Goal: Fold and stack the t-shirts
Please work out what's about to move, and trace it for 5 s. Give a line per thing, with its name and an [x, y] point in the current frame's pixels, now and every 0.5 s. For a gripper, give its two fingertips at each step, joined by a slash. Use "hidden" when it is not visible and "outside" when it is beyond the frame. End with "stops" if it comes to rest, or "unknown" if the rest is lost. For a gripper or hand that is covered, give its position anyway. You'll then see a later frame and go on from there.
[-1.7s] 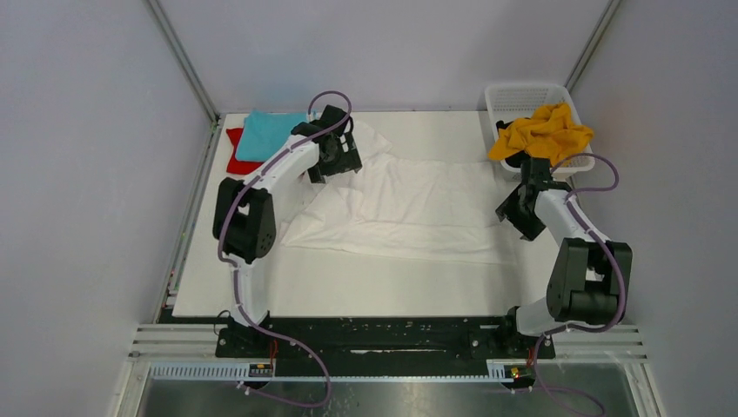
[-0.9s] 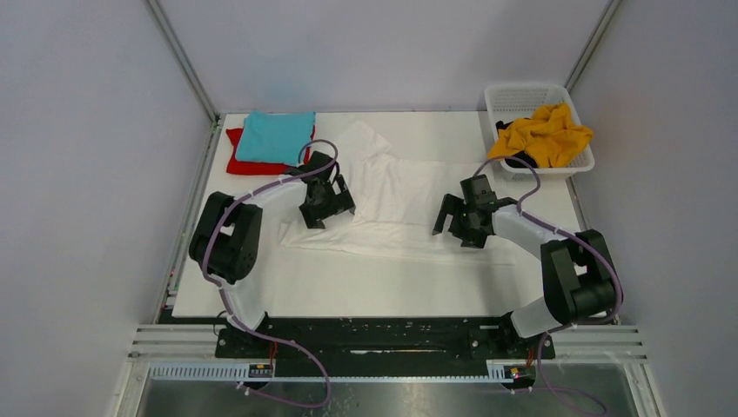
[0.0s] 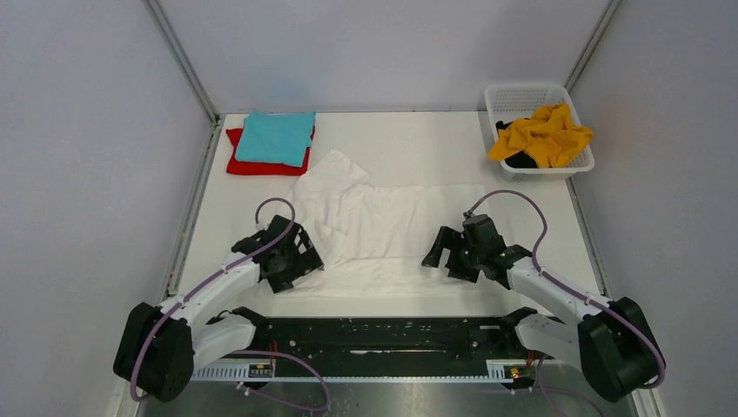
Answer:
white t-shirt: [381, 237] [378, 248] stops
robot's left gripper: [293, 285]/[321, 268] [284, 298]/[313, 281] [298, 256]/[326, 240] [303, 261]/[330, 245] [291, 269]/[319, 251] [316, 171]/[344, 159] [311, 160]/[338, 151] [313, 171]/[333, 165] [314, 174]/[331, 168] [329, 174]/[335, 171] [334, 172]/[334, 172]
robot's right gripper: [423, 265]/[449, 276] [426, 277]/[452, 288] [430, 262]/[458, 270] [435, 250]/[462, 257] [454, 230]/[485, 240] [466, 196]/[497, 209] [464, 200]/[496, 212] [464, 202]/[495, 213] [468, 204]/[498, 216] [472, 201]/[503, 213] [476, 199]/[507, 211]

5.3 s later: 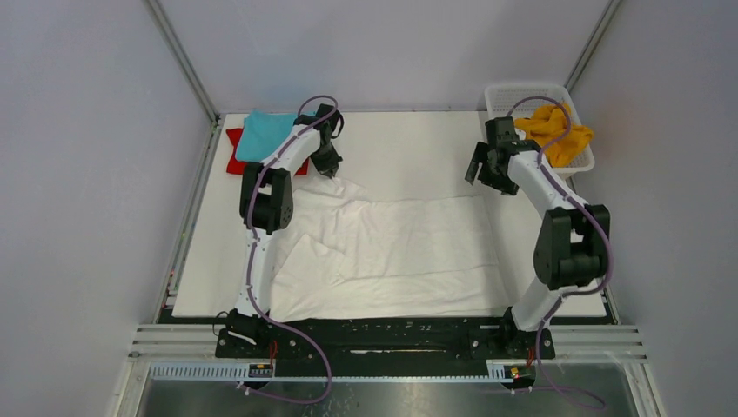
white t-shirt: [382, 252] [382, 252] [382, 252] [382, 252] [382, 252] [382, 252] [382, 252] [382, 252] [381, 254] [380, 260] [379, 267]
robot's left gripper: [332, 175]/[332, 175] [330, 180]/[330, 180] [331, 179]/[331, 179] [329, 183]/[329, 183] [327, 180]/[327, 180] [325, 181]/[325, 181] [325, 178]/[325, 178] [325, 177]/[325, 177] [322, 182]/[322, 182] [318, 203]/[318, 203] [311, 235]/[311, 235]
robot's right gripper: [474, 182]/[503, 192] [463, 184]/[486, 194] [458, 186]/[479, 198] [452, 189]/[471, 200] [456, 195]/[476, 204] [461, 199]/[481, 189] [469, 202]/[481, 189] [474, 204]/[480, 198] [478, 205]/[478, 205] [476, 216]/[476, 216] [481, 225]/[481, 224]

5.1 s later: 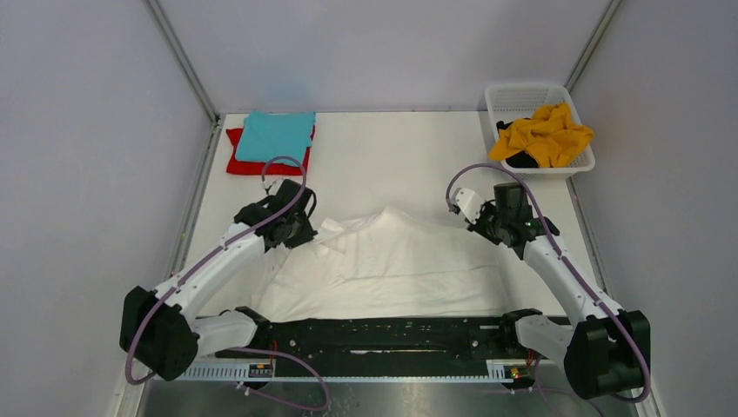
white t-shirt: [379, 268] [379, 274] [379, 275] [379, 275] [379, 275] [379, 275] [379, 275] [386, 256] [393, 232] [401, 208] [401, 206]
robot's left gripper: [309, 238]/[309, 238] [296, 257]/[296, 257] [290, 273]/[292, 272] [275, 284]/[305, 267] [303, 264]/[333, 250] [328, 268]/[357, 258] [327, 288]/[359, 288] [318, 266]/[348, 254] [387, 185]/[411, 171] [427, 148]/[440, 128] [406, 133]/[426, 115]
robot's right gripper: [484, 227]/[484, 227] [496, 233]/[496, 233] [495, 242]/[496, 241] [488, 229]/[524, 215] [455, 210]/[486, 209] [435, 228]/[460, 234] [436, 227]/[462, 234] [438, 240]/[465, 252] [421, 259]/[446, 267] [380, 298]/[402, 294] [407, 261]/[436, 255]

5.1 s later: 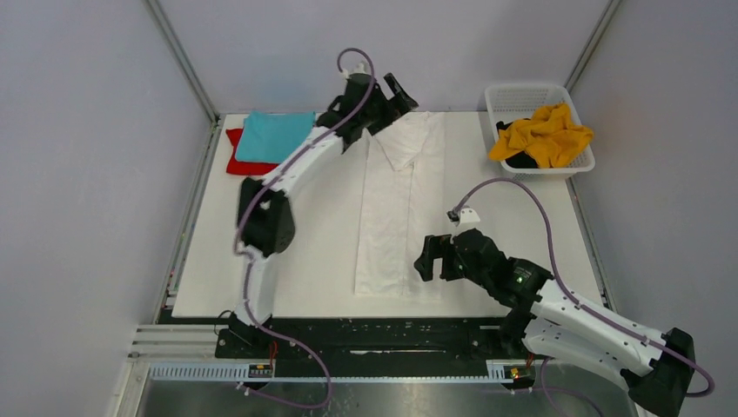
white t-shirt: [401, 206] [401, 206] [401, 206] [401, 208] [401, 216] [400, 205] [399, 194] [400, 188] stops
robot's left gripper: [394, 119]/[417, 102] [342, 256]/[372, 250] [348, 301]/[368, 298] [368, 294]/[368, 294] [367, 322]/[367, 322] [368, 300]/[368, 300] [372, 229]/[372, 229] [372, 202]/[372, 202] [372, 196]/[374, 196] [351, 196]/[378, 187] [346, 244]/[369, 237]
robot's right gripper: [415, 263]/[445, 259] [425, 293]/[453, 294] [425, 294]/[442, 296] [430, 296]/[435, 296] [426, 315]/[427, 315] [431, 302]/[432, 302] [435, 238]/[436, 238] [433, 207]/[434, 207] [432, 198]/[433, 199] [419, 179]/[448, 188] [428, 239]/[454, 249]

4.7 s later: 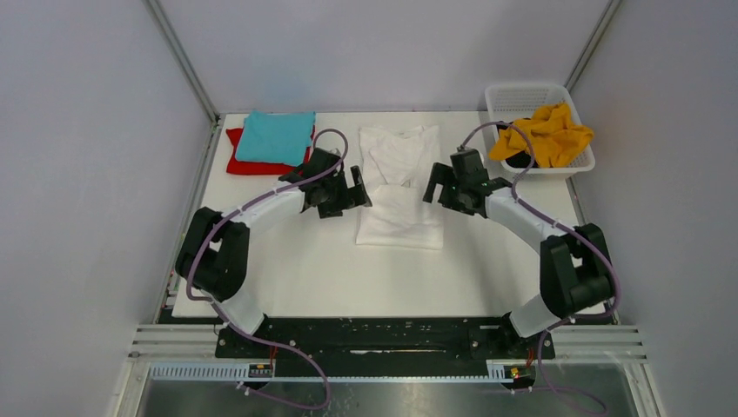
white t-shirt: [400, 187] [400, 187] [400, 187] [400, 187] [400, 187] [398, 198] [393, 213] [390, 213] [389, 205] [390, 200] [391, 196]
robot's left gripper: [344, 213]/[371, 204] [352, 243]/[368, 238] [363, 242]/[363, 242] [364, 241]/[364, 241] [364, 241]/[364, 241] [359, 249]/[359, 249] [345, 262]/[345, 262] [338, 226]/[338, 226] [341, 188]/[341, 188] [359, 157]/[359, 157] [359, 159]/[374, 151]
robot's right gripper: [424, 197]/[453, 206] [429, 247]/[450, 255] [430, 248]/[443, 253] [432, 245]/[442, 249] [437, 243]/[442, 245] [439, 250]/[439, 250] [428, 267]/[428, 267] [425, 241]/[425, 241] [427, 206]/[427, 206] [437, 182]/[437, 182] [437, 171]/[445, 181]

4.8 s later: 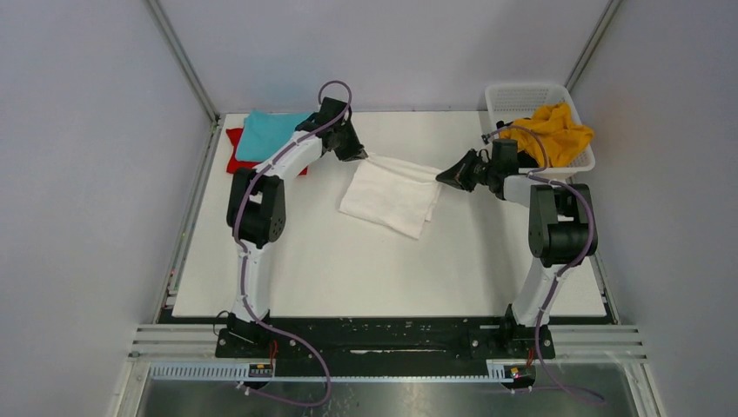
white t-shirt: [391, 196] [392, 197] [393, 197] [391, 191] [344, 161] [303, 138] [288, 128] [282, 127] [276, 134] stops
robot's left gripper: [364, 154]/[365, 154] [356, 163]/[380, 153] [362, 179]/[384, 176] [368, 173]/[369, 173] [324, 131]/[325, 131] [288, 93]/[289, 93] [283, 84]/[284, 84] [264, 82]/[265, 82] [256, 111]/[256, 111] [239, 116]/[258, 116] [235, 122]/[264, 116]
robot's right gripper: [438, 177]/[438, 177] [439, 167]/[455, 184] [444, 195]/[463, 211] [447, 200]/[467, 212] [453, 199]/[476, 210] [455, 199]/[478, 209] [455, 199]/[479, 210] [455, 201]/[478, 212] stops

